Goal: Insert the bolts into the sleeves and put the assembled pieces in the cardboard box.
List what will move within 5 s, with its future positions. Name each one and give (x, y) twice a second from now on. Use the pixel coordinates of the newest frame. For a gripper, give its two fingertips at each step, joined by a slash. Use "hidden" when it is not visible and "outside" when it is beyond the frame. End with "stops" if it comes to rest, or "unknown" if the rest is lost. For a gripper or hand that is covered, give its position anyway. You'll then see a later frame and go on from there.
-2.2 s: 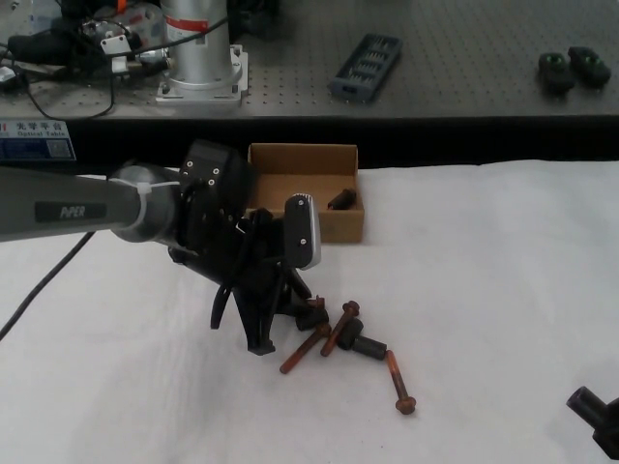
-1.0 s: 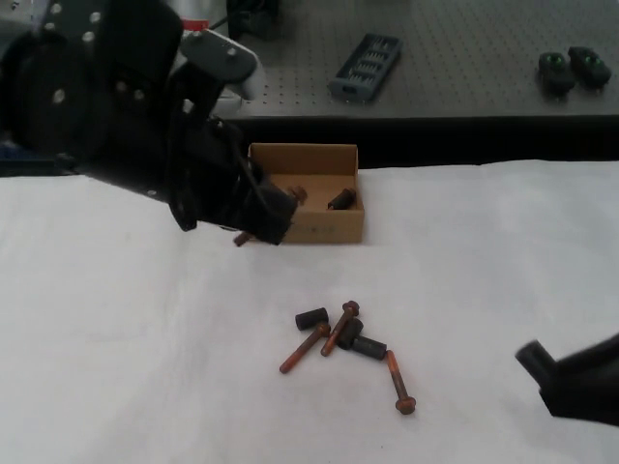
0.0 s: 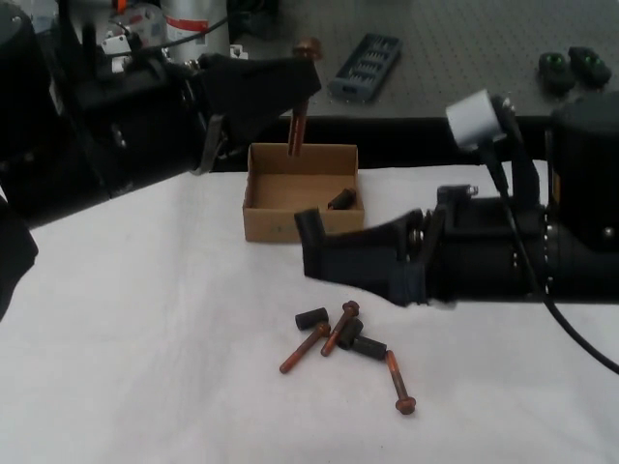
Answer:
copper bolt: (302, 97) (309, 109) (307, 106) (305, 104) (301, 100) (298, 97) (305, 119) (304, 118) (308, 124) (311, 130) (332, 161)
black sleeve: (311, 233) (301, 196) (301, 189) (302, 177) (310, 172) (319, 166) (321, 182) (320, 181) (320, 169) (320, 157) (327, 140)
robot's left gripper: (303, 65)/(308, 63) (313, 86)/(317, 84) (313, 84)/(317, 82) (311, 83)/(315, 81) (308, 83)/(312, 81) (291, 79)/(295, 77) (298, 102)/(302, 100) (299, 103)/(302, 101) (297, 105)/(301, 103) (302, 112)/(306, 110) (297, 123)/(311, 116)
robot's right gripper: (312, 261)/(318, 259) (301, 220)/(307, 219) (299, 216)/(305, 215) (296, 204)/(302, 204) (305, 198)/(311, 198) (323, 189)/(328, 189) (323, 203)/(327, 200) (324, 202)/(328, 199) (327, 194)/(332, 192) (325, 180)/(330, 178) (326, 172)/(331, 170)

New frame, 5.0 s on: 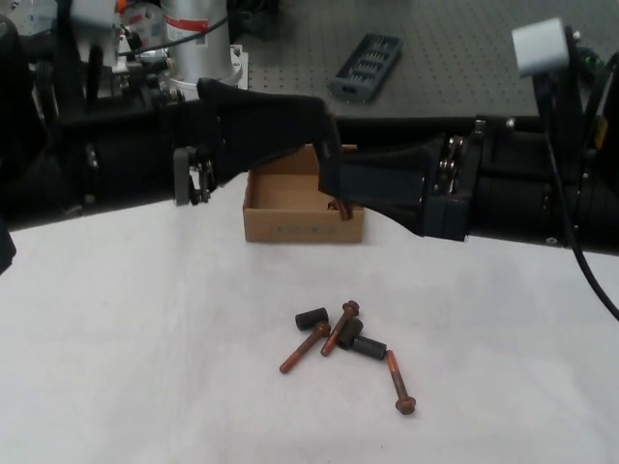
copper bolt: (332, 161) (339, 158) (324, 127) (316, 150) (309, 186) (309, 200) (309, 206) stops
black sleeve: (327, 140) (336, 135) (320, 110) (312, 138) (306, 178) (309, 196) (310, 203) stops
robot's left gripper: (297, 123)/(311, 116) (272, 127)/(290, 115) (68, 183)/(97, 179) outside/(8, 236) outside/(8, 238) outside/(7, 238) outside/(8, 251) outside/(10, 269) stops
robot's right gripper: (326, 172)/(331, 170) (332, 165)/(337, 163) (324, 128)/(331, 129) (297, 167)/(303, 168) (302, 185)/(317, 187) (302, 187)/(325, 191) (393, 179)/(422, 172) (516, 353)/(549, 336) (563, 373)/(598, 354) (481, 394)/(515, 384) (413, 394)/(445, 388)

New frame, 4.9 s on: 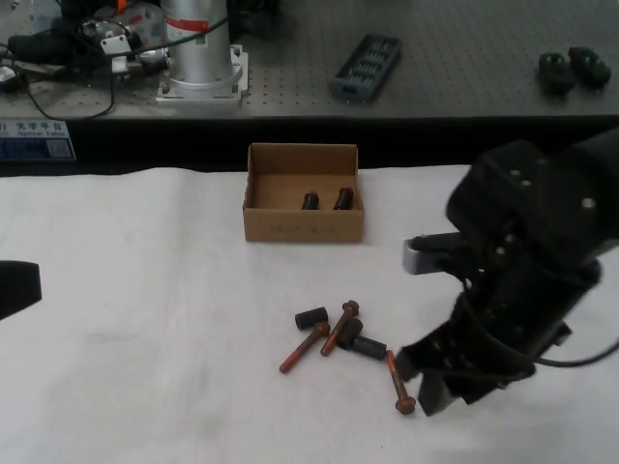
copper bolt: (399, 384) (399, 384) (399, 384) (402, 385) (426, 390) (422, 383) (383, 372) (401, 418) (405, 420) (411, 419) (413, 419)
robot's left gripper: outside/(10, 269) outside/(10, 269) outside/(9, 269) outside/(9, 269) outside/(9, 269) outside/(8, 264) outside/(7, 257) outside/(7, 257) outside/(7, 257) outside/(7, 257) outside/(9, 306)
robot's right gripper: (427, 406)/(460, 399) (387, 362)/(412, 358) (385, 389)/(410, 385) (386, 398)/(408, 395) (413, 405)/(417, 403) (453, 402)/(452, 396) (383, 367)/(380, 362) (402, 416)/(396, 415) (425, 425)/(384, 414) (441, 400)/(404, 370) (335, 365)/(370, 341)

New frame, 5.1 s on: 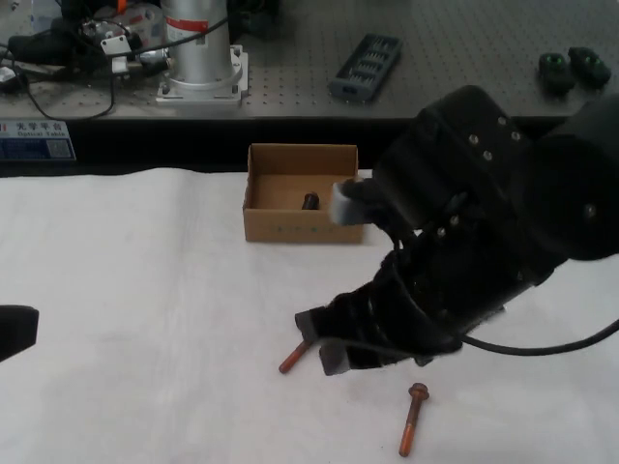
copper bolt: (413, 419) (413, 419) (413, 419) (412, 420) (410, 427) (407, 434) (452, 423) (509, 408) (567, 392) (575, 386) (587, 376)
robot's left gripper: outside/(8, 311) outside/(6, 316) outside/(6, 316) outside/(6, 316) outside outside (8, 299)/(48, 318) (218, 307)/(242, 348) (327, 256)/(341, 294) (320, 305)/(330, 334) (315, 302)/(325, 330)
robot's right gripper: (329, 364)/(371, 351) (421, 430)/(463, 440) (402, 415)/(439, 426) (404, 404)/(440, 416) (401, 412)/(434, 424) (402, 413)/(408, 415) (431, 388)/(437, 388) (521, 376)/(527, 374) (554, 373)/(560, 370) (567, 371)/(573, 368) (578, 361)/(584, 358)

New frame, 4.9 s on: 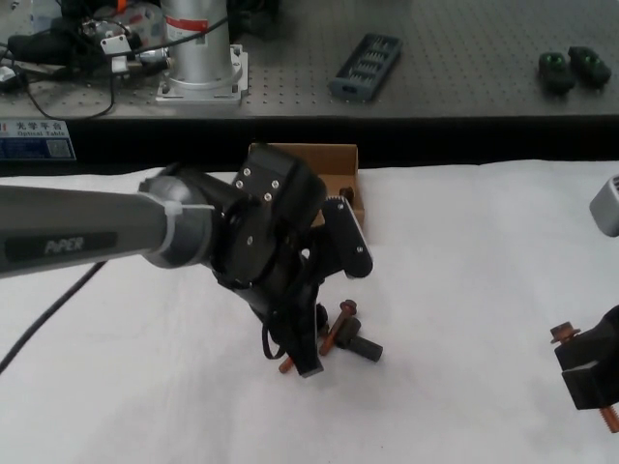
copper bolt: (587, 376) (587, 376) (585, 373) (592, 369) (592, 369) (493, 274) (393, 179) (368, 153) (363, 143) (363, 138) (364, 135)
black sleeve: (310, 315) (309, 312) (309, 312) (315, 318) (313, 276) (318, 274) (322, 273) (334, 232) (337, 219) (343, 209) (346, 205)
robot's left gripper: (319, 293)/(329, 320) (301, 300)/(311, 326) (311, 303)/(321, 328) (316, 315)/(321, 328) (313, 272)/(320, 285) (301, 258)/(314, 268) (311, 278)/(323, 288) (314, 262)/(327, 271) (320, 238)/(333, 245) (321, 230)/(334, 236) (328, 222)/(341, 227)
robot's right gripper: (579, 360)/(586, 358) (578, 361)/(584, 358) (577, 358)/(583, 355) (583, 354)/(589, 351) (583, 354)/(589, 351) (514, 268)/(519, 266) (393, 173)/(397, 175) (368, 130)/(371, 133) (363, 115)/(365, 118) (361, 112)/(364, 116) (361, 109)/(364, 113)

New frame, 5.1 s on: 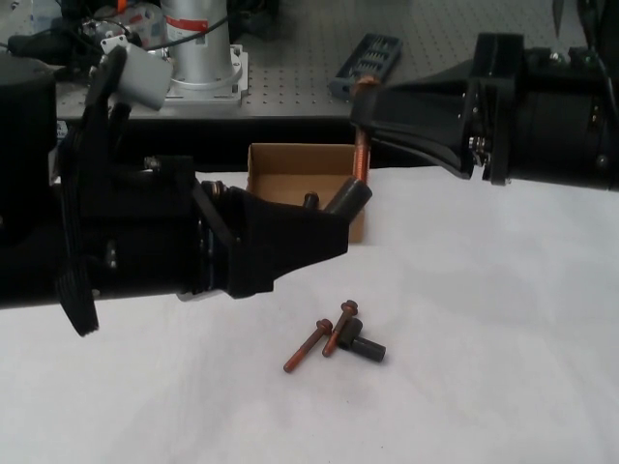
copper bolt: (364, 134) (369, 124) (363, 125) (357, 126) (385, 251) (392, 262) (399, 273) (403, 280) stops
black sleeve: (346, 204) (351, 201) (341, 226) (331, 251) (290, 328) (270, 371) (251, 415) (239, 441) stops
robot's left gripper: (329, 221)/(342, 227) (331, 218)/(344, 224) (332, 198)/(345, 202) (316, 254)/(330, 260) (285, 318)/(298, 327) (250, 444)/(263, 453) (238, 437)/(249, 449) (227, 438)/outside (230, 431)/(248, 458) (238, 428)/(255, 454) (252, 414)/(266, 435)
robot's right gripper: (361, 108)/(364, 112) (369, 95)/(371, 99) (357, 97)/(360, 101) (355, 98)/(358, 101) (368, 211)/(372, 212) (395, 259)/(399, 260) stops

